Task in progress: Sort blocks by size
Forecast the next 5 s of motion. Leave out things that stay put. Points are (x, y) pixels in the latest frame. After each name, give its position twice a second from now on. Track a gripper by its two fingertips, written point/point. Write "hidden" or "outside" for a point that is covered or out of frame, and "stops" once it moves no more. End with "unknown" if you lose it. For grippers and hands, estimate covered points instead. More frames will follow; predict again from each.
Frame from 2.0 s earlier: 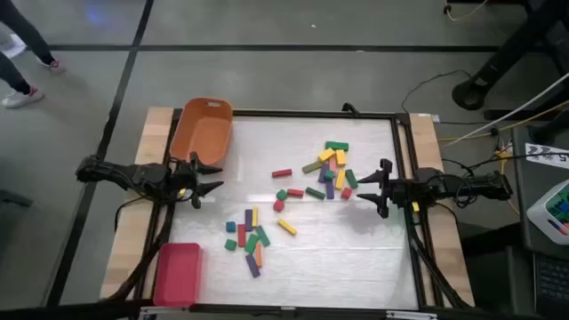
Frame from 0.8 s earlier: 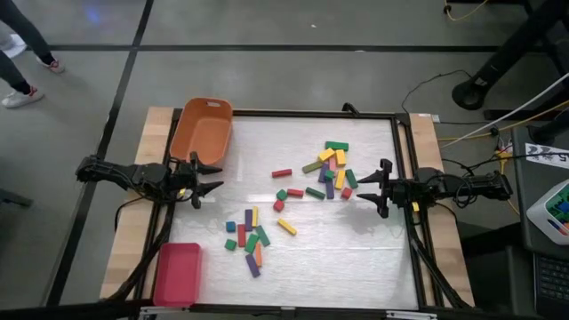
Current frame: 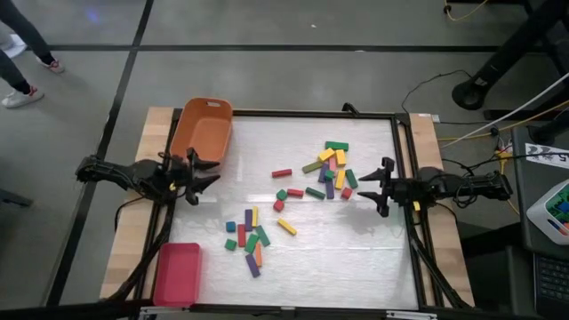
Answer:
blue cube: (230, 227) (230, 227) (230, 227) (230, 227) (230, 227) hidden hidden hidden (187, 268) (187, 275) (187, 276)
robot's left gripper: (220, 165)/(220, 176) (226, 176)/(223, 187) (231, 206)/(230, 217) (228, 223)/(228, 233) (232, 221)/(232, 231) (233, 224)/(233, 232) (232, 228)/(232, 234) (191, 264)/(194, 268) (188, 262)/(195, 267) (204, 253)/(211, 257) (251, 201)/(258, 203)
robot's right gripper: (357, 194)/(358, 181) (359, 177)/(363, 164) (362, 167)/(368, 155) stops

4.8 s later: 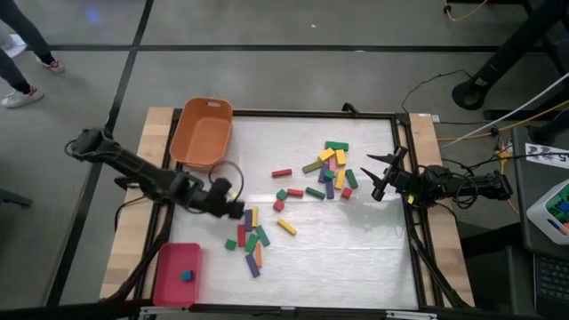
long yellow block: (255, 216) (255, 216) (255, 216) (253, 213) (249, 200) (239, 169) hidden hidden (201, 151) hidden (200, 151)
long red block: (282, 173) (282, 173) (282, 173) (282, 173) (282, 173) (282, 173) (282, 173) (282, 173) (282, 173) (280, 175) (257, 157)
robot's left gripper: (239, 210)/(246, 212) (254, 208)/(261, 210) (254, 209)/(261, 211) (255, 210)/(258, 211) (260, 197)/(262, 198) (244, 145)/(245, 146) (211, 121)/(216, 123) (211, 121)/(217, 124) (219, 129)/(225, 132) (227, 139)/(232, 143) (237, 172)/(240, 178)
robot's right gripper: (360, 168)/(366, 156) (360, 168)/(366, 156) (360, 168)/(366, 156) (360, 168)/(366, 156) (362, 167)/(368, 155) (352, 170)/(358, 157) (309, 178)/(309, 166) (284, 182)/(279, 171) (286, 176)/(282, 165) (286, 177)/(284, 171) (261, 158)/(260, 154)

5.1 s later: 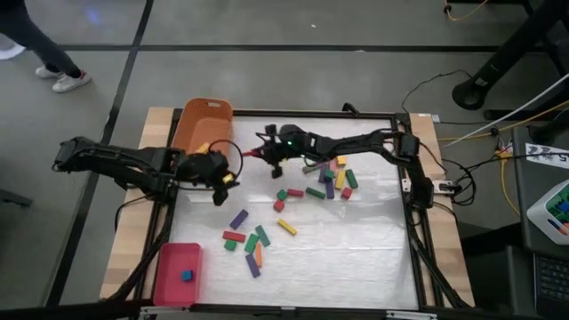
long red block: (252, 153) (233, 145) (215, 136) (204, 132) stops
robot's left gripper: (237, 178)/(239, 184) (234, 195)/(235, 202) (233, 199)/(234, 205) (236, 203)/(237, 209) (238, 212)/(240, 218) (238, 215)/(241, 221) (240, 216)/(243, 222) (242, 214)/(245, 220) (242, 213)/(245, 218) (240, 211)/(243, 216) (233, 209)/(236, 215)
robot's right gripper: (253, 153)/(253, 150) (222, 133)/(222, 129) (221, 136)/(220, 128) (264, 134)/(261, 124) (297, 139)/(292, 130) (311, 147)/(306, 138) (323, 151)/(317, 143) stops

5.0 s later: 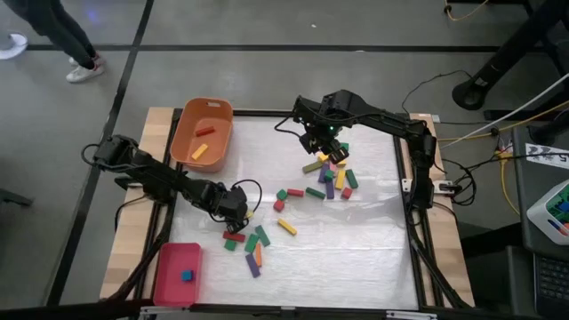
long green block: (315, 193) (315, 193) (315, 193) (315, 193) (315, 193) (315, 193) (315, 193) (315, 193) (314, 193) (300, 182) (272, 160)
robot's left gripper: (233, 209)/(236, 215) (236, 209)/(239, 215) (240, 207)/(243, 213) (240, 205)/(243, 211) (241, 206)/(242, 207) (251, 171)/(252, 173) (215, 128)/(219, 132) (209, 127)/(216, 133) (214, 132)/(221, 138) (224, 137)/(230, 144) (220, 160)/(224, 167)
robot's right gripper: (321, 150)/(316, 141) (332, 149)/(326, 140) (343, 161)/(339, 151) (324, 178)/(321, 168) (321, 178)/(318, 168) (315, 194)/(312, 184) (315, 198)/(313, 189) (316, 195)/(316, 186) (318, 195)/(319, 186) (306, 188)/(306, 185) (268, 150)/(269, 146)

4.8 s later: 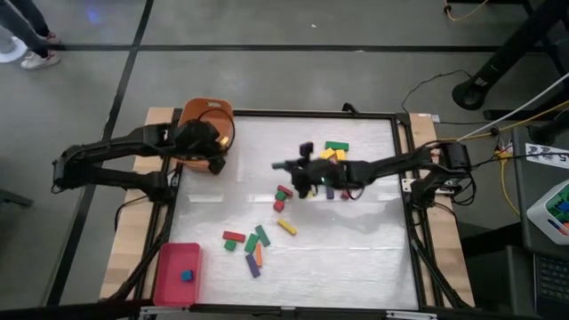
long green block: (282, 165) (257, 152) (233, 138) (215, 131) (211, 134) stops
robot's left gripper: (222, 147)/(227, 154) (220, 177)/(224, 185) (219, 188)/(222, 196) (218, 190)/(221, 198) (226, 201)/(227, 211) (228, 232)/(228, 242) (232, 241)/(229, 251) (233, 240)/(229, 250) (233, 240)/(229, 249) (232, 242)/(230, 249) (208, 256)/(205, 263)
robot's right gripper: (286, 165)/(286, 162) (243, 137)/(243, 133) (220, 125)/(220, 121) (221, 130)/(221, 120) (249, 128)/(247, 117) (286, 137)/(282, 126) (298, 166)/(292, 155) (298, 177)/(291, 167) (300, 187)/(293, 177) (304, 194)/(297, 184) (286, 208)/(282, 198)

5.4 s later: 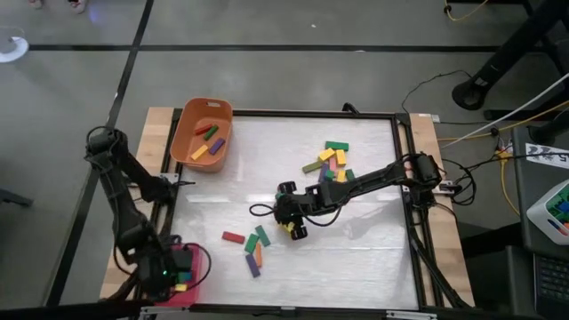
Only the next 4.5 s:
red cube: hidden hidden hidden hidden hidden (253, 211) (249, 211) (245, 212) (235, 207) (224, 201)
robot's left gripper: (178, 275)/(176, 284) (174, 264)/(174, 276) (175, 264)/(174, 276) (175, 264)/(174, 276) (180, 262)/(179, 274) (192, 257)/(191, 265) (210, 244)/(208, 253) (226, 217)/(230, 230) (219, 201)/(223, 213) (223, 198)/(227, 210)
robot's right gripper: (280, 218)/(278, 207) (278, 212)/(280, 201) (277, 208)/(281, 198) (277, 210)/(281, 201) (276, 210)/(279, 203) (258, 214)/(260, 206) (249, 218)/(247, 209) (246, 217)/(243, 208) (237, 206)/(234, 199) (226, 200)/(224, 194)

